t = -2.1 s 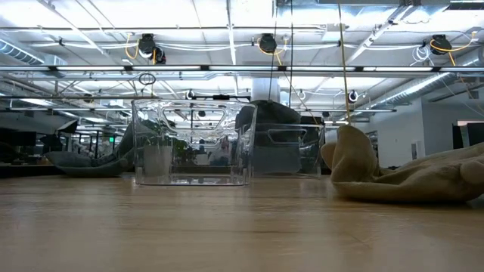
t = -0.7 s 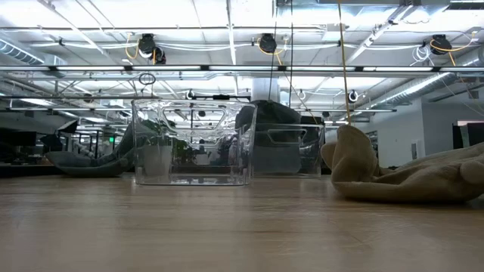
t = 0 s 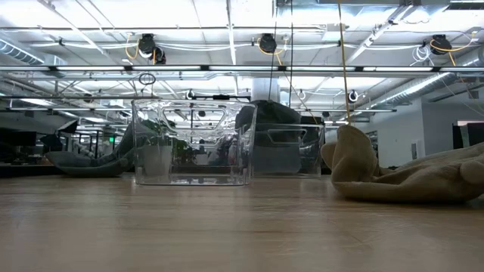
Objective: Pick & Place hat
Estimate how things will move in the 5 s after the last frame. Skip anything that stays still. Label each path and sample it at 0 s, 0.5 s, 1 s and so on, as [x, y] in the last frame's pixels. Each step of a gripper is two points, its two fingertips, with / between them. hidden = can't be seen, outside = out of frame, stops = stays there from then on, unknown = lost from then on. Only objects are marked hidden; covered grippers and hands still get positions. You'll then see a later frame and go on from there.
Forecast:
dark gray baseball cap: hidden hidden hidden hidden hidden hidden hidden [250, 4] [276, 9] [298, 19] [295, 33]

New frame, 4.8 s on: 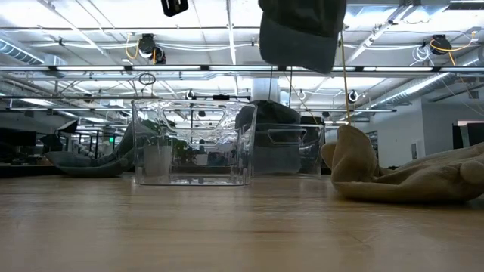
dark gray baseball cap: [301, 29] [286, 39] [281, 73] [276, 97] [274, 123] [275, 133] [276, 138] stops
robot's left gripper: outside outside outside outside outside outside outside outside outside [156, 48]/[162, 39] [133, 63]/[147, 59]
robot's right gripper: outside [280, 0]/[280, 0] [272, 38]/[272, 38] [262, 62]/[262, 62] [263, 85]/[263, 85] [267, 102]/[268, 100] [267, 72]/[270, 68] [271, 22]/[275, 28] outside/[271, 8] stops

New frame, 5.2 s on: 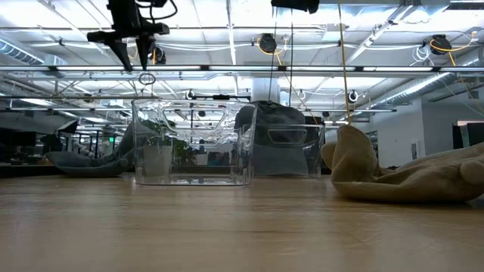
dark gray baseball cap: [104, 156] [104, 156] [104, 156] [104, 156] [104, 156] [105, 158] [101, 154] [103, 133] [111, 105] [140, 62] [177, 23]
robot's left gripper: [130, 71]/[144, 69] [121, 84]/[140, 85] [117, 117]/[142, 118] [111, 131]/[136, 131] [116, 133]/[130, 133] [129, 138]/[130, 138] [127, 129]/[127, 129] [125, 96]/[126, 96] [128, 70]/[128, 70] [143, 28]/[143, 28] outside
robot's right gripper: outside/[270, 8] [269, 6]/[273, 18] [272, 13]/[274, 20] [275, 23]/[277, 28] [276, 26]/[278, 31] [276, 26]/[278, 31] [277, 27]/[278, 30] [277, 27]/[278, 30] [277, 28]/[279, 31] [277, 30]/[280, 32] outside

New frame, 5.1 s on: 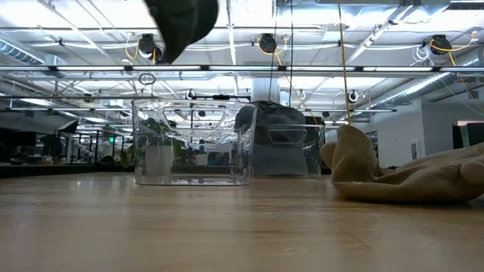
dark gray baseball cap: [181, 18] [224, 6] hidden hidden hidden hidden hidden hidden hidden hidden hidden

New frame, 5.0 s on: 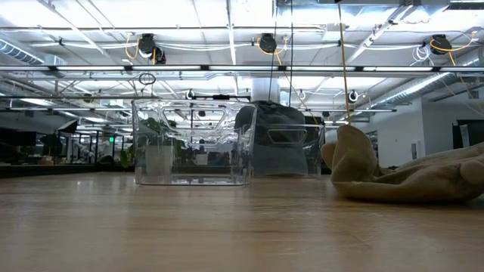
dark gray baseball cap: hidden hidden [229, 2] hidden hidden hidden hidden hidden hidden [268, 5] [286, 22]

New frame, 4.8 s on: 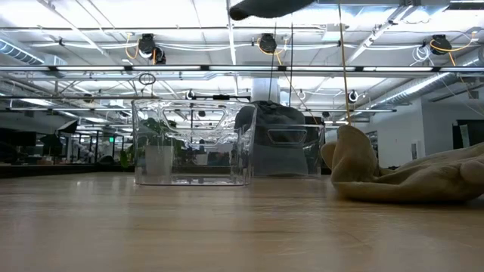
dark gray baseball cap: [271, 5] [310, 49] [293, 73] [279, 96] [280, 116] [281, 131] stops
robot's right gripper: outside [294, 4]/[293, 5] [288, 37]/[286, 36] [283, 61]/[281, 61] [282, 89]/[280, 88] [286, 106]/[279, 103] [280, 78]/[274, 73] [291, 30]/[287, 33] outside/[295, 9] outside outside

